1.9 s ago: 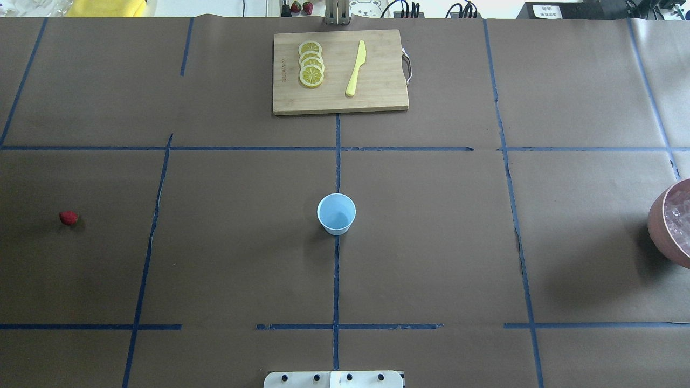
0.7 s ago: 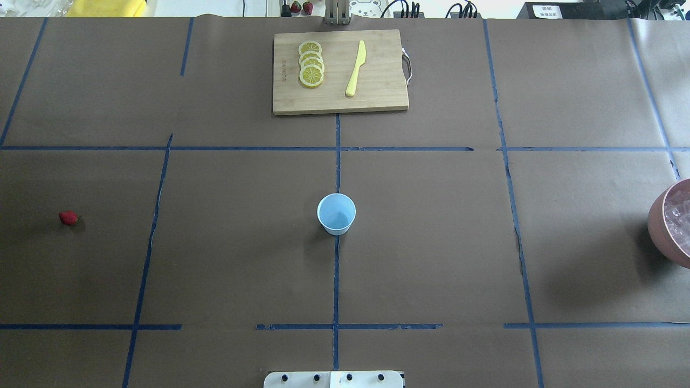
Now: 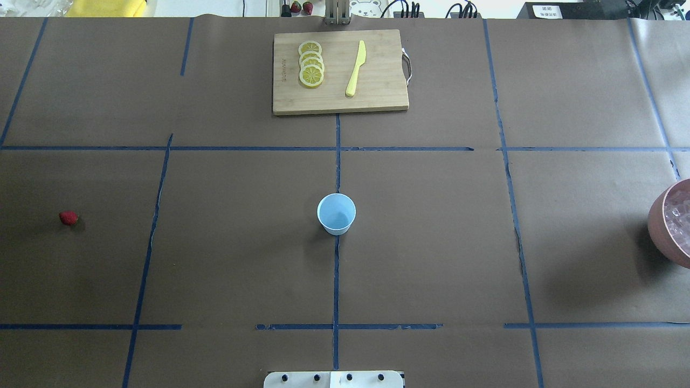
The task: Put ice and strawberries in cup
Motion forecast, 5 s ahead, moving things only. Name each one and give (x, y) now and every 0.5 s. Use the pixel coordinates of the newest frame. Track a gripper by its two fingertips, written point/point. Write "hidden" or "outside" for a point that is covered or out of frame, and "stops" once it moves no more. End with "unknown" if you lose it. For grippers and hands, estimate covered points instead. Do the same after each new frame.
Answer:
robot's right gripper: outside outside outside outside outside outside outside outside outside (683, 211)/outside (560, 210)/(570, 214)

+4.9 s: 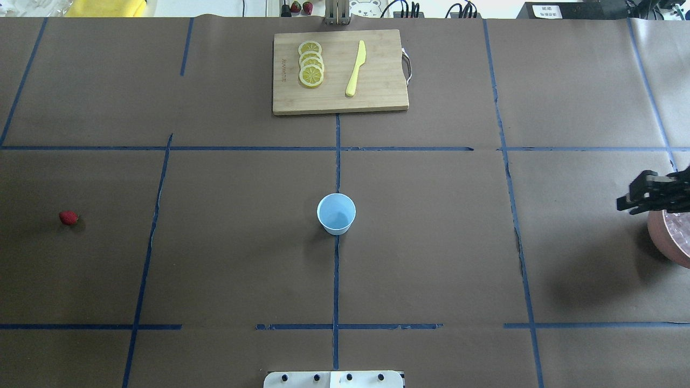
clear ice cube: hidden (458, 217) (402, 211) (355, 206) (337, 206) (339, 212) (341, 218) stops
robot's right gripper: (602, 208)/(612, 211) (442, 214)/(452, 219) (359, 207)/(368, 214) (333, 201)/(342, 208) (324, 198)/(346, 214) (353, 181)/(383, 203) (495, 172)/(529, 189) (641, 197)/(686, 201) outside outside outside

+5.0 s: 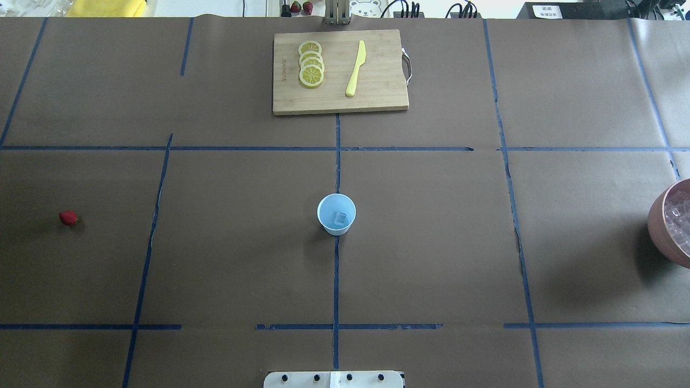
clear ice cube: hidden hidden hidden hidden hidden hidden (493, 220) (410, 214) (348, 209) (334, 217) (334, 223)
robot's right gripper: outside outside outside outside outside outside (545, 213)/(556, 217) (396, 214)/(407, 220) (337, 206)/(347, 212) (328, 208)/(338, 215) (322, 200)/(348, 218)

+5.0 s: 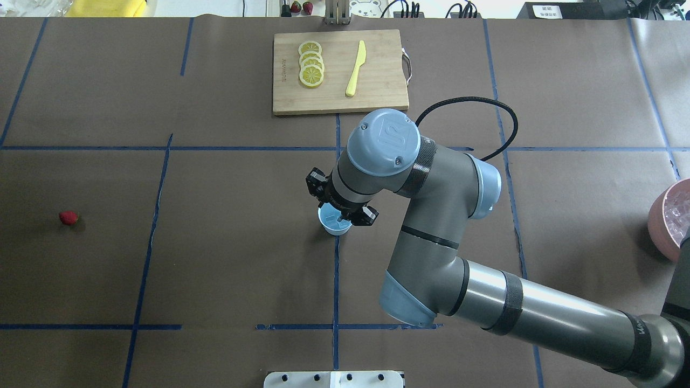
robot's right gripper: (322, 200)/(348, 218) (397, 174)/(425, 193) (574, 191)/(609, 197) (681, 207)/outside outside outside outside outside outside outside outside

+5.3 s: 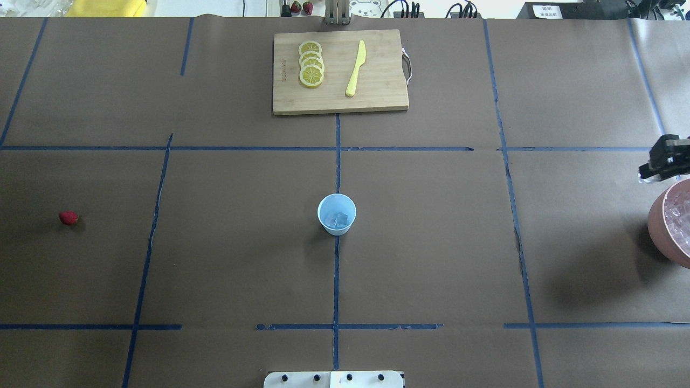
clear ice cube: (647, 179) (494, 196) (425, 203) (368, 209) (335, 214) (342, 218) stops
robot's left gripper: outside outside outside outside outside outside outside outside outside/(39, 222) (43, 219)/(84, 220) (58, 212)/(97, 213)
robot's right gripper: (648, 175)/(661, 177) (491, 191)/(504, 197) (374, 204)/(385, 211) (331, 208)/(341, 215) (331, 206)/(341, 213) (327, 202)/(348, 217) (369, 181)/(392, 200) (524, 184)/(569, 205) (641, 199)/outside (664, 204)/outside (668, 203)/outside

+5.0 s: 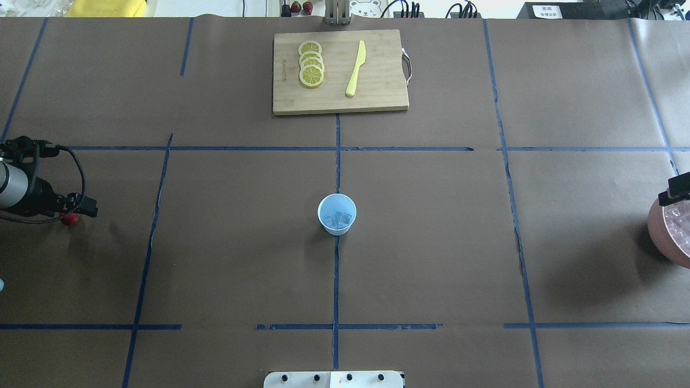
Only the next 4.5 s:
red strawberry: (69, 218) (69, 218) (76, 218) (83, 218) (96, 217) (182, 208) (267, 200) (326, 196) (331, 202) (334, 210)
robot's left gripper: (58, 212)/(97, 213) (55, 215)/(93, 216) (59, 218)/(88, 218) (72, 218)/(85, 218) (113, 209)/(125, 208) (228, 207)/(242, 203) (307, 200)/(322, 196) (323, 199)/(337, 195) (325, 204)/(341, 200) (318, 208)/(347, 201)

